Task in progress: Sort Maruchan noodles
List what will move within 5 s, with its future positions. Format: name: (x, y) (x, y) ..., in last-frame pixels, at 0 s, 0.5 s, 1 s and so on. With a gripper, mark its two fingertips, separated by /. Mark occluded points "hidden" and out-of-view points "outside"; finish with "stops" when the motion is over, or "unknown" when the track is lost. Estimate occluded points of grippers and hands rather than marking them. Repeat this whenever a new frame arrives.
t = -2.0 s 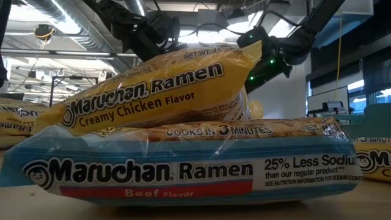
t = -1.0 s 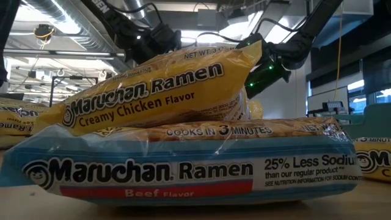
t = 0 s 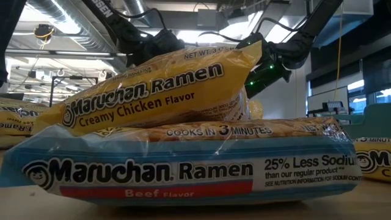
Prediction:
blue beef ramen packet: (182, 162) (182, 162) (182, 162) (182, 162) (182, 162) (182, 162) (182, 162) (185, 162) (194, 161) (193, 161) (180, 163)
yellow creamy chicken ramen packet: (154, 95) (154, 95) (154, 95) (154, 95) (154, 95) (154, 95) (154, 95) (157, 96) (164, 97) (166, 98) (160, 100)
robot's left gripper: (189, 114)/(191, 115) (189, 99)/(192, 102) (167, 79)/(169, 75) (153, 63)/(144, 45) (138, 45)/(118, 13) (121, 55)/(77, 15) (113, 75)/(63, 55) (127, 109)/(90, 104) (133, 108)/(101, 101) (139, 108)/(113, 101) (140, 104)/(114, 95)
robot's right gripper: (211, 112)/(212, 112) (211, 100)/(216, 101) (217, 73)/(220, 76) (217, 4)/(210, 18) outside outside (295, 60)/(246, 53) (266, 105)/(236, 75) (253, 119)/(224, 92) (253, 143)/(221, 113) (236, 122)/(230, 115)

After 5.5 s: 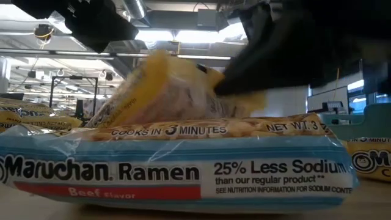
blue beef ramen packet: (166, 165) (166, 165) (166, 165) (155, 167) (161, 168) (166, 169) (169, 169) stops
yellow creamy chicken ramen packet: (154, 101) (153, 108) (153, 108) (148, 109) (145, 111) (144, 113) (146, 115) stops
yellow creamy chicken ramen packet: (215, 108) (214, 117) (214, 117) (210, 117) (203, 118) (202, 119) (205, 121) stops
robot's left gripper: (135, 34)/outside (126, 50)/(97, 16) (98, 114)/(83, 104) (89, 140)/(69, 140) (113, 127)/(94, 122) (118, 134)/(99, 128) (118, 99)/(97, 78) (100, 116)/(79, 104) (161, 34)/outside (296, 56)/(315, 30) (373, 121)/outside
robot's right gripper: (218, 87)/(218, 87) (253, 40)/(253, 40) (288, 111)/(268, 110) (258, 142)/(243, 132) (231, 126)/(228, 124) (234, 116)/(234, 116) (226, 60)/(226, 60) (296, 100)/(289, 97) outside outside outside

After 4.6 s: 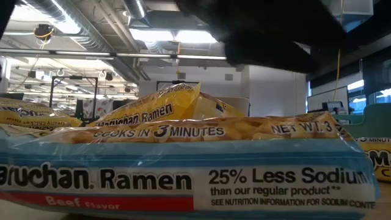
yellow creamy chicken ramen packet: (386, 159) (384, 159) (379, 157) (376, 153) (376, 153) (376, 153) (373, 153) (371, 153) (369, 151) stops
robot's left gripper: (318, 71)/(344, 50) (367, 129)/outside (343, 142)/(376, 144) (339, 142)/(368, 142) (340, 142)/(370, 141) (341, 141)/(371, 141) (342, 141)/(372, 140) (281, 119)/(294, 121) (274, 147)/(287, 154) (279, 149)/(293, 158) (283, 149)/(297, 159)
robot's right gripper: outside outside outside/(382, 135) outside outside outside outside outside outside outside outside

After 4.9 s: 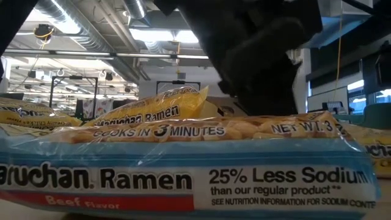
yellow creamy chicken ramen packet: (368, 150) (369, 145) (364, 138) (351, 115) (334, 83) (318, 50) (306, 42) (285, 29) (251, 34) (213, 56) (181, 78)
robot's left gripper: (283, 145)/(297, 154) (295, 150)/(311, 159) (292, 152)/(307, 162) (283, 122)/(295, 124) (256, 50)/(260, 35) (256, 10)/outside (252, 35)/(265, 3) (254, 29)/outside (257, 22)/outside (204, 20)/(205, 10) (180, 77)/(184, 76)
robot's right gripper: outside (353, 117)/(366, 157) (349, 118)/(354, 137) (346, 110)/(348, 124) (367, 62)/(358, 77) (338, 18)/(328, 33) (316, 14)/(308, 27) outside/(285, 9) outside/(268, 8) outside/(269, 11) (253, 72)/(258, 72)

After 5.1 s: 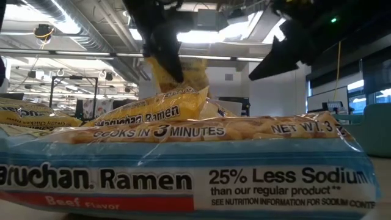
yellow creamy chicken ramen packet: (179, 82) (175, 102) (186, 111) (186, 112) (186, 112) hidden hidden hidden hidden hidden hidden
robot's left gripper: (178, 82)/(181, 82) (171, 107)/(173, 109) (189, 117)/(189, 120) (190, 115)/(190, 119) (193, 116)/(193, 119) (191, 108)/(192, 116) (194, 94)/(195, 101) (197, 92)/(197, 92) (187, 106)/(185, 108) (189, 97)/(186, 95) (182, 78)/(180, 76)
robot's right gripper: (249, 78)/(254, 78) (245, 92)/(248, 91) (247, 100)/(249, 98) (256, 94)/(259, 92) (256, 96)/(258, 95) (256, 96)/(258, 95) (256, 96)/(258, 94) (256, 97)/(258, 95) (247, 95)/(249, 94) (213, 83)/(213, 84) (198, 83)/(199, 86)

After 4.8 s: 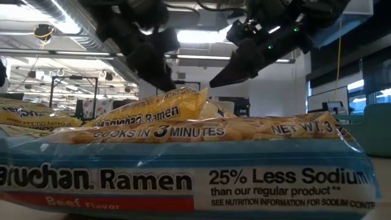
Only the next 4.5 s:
robot's left gripper: (181, 98)/(178, 96) (180, 75)/(179, 73) (180, 78)/(178, 76) (181, 76)/(178, 73) (181, 76)/(178, 73) (181, 76)/(178, 73) (181, 76)/(179, 73) (181, 76)/(179, 73) (181, 76)/(179, 72) (176, 92)/(178, 92)
robot's right gripper: (210, 83)/(210, 85) (195, 109)/(197, 108) (198, 121)/(203, 122) (196, 133)/(200, 132) (195, 134)/(196, 133) (197, 133)/(197, 133) (198, 116)/(198, 116) (200, 96)/(200, 96) (200, 105)/(204, 108) (197, 111)/(198, 110)

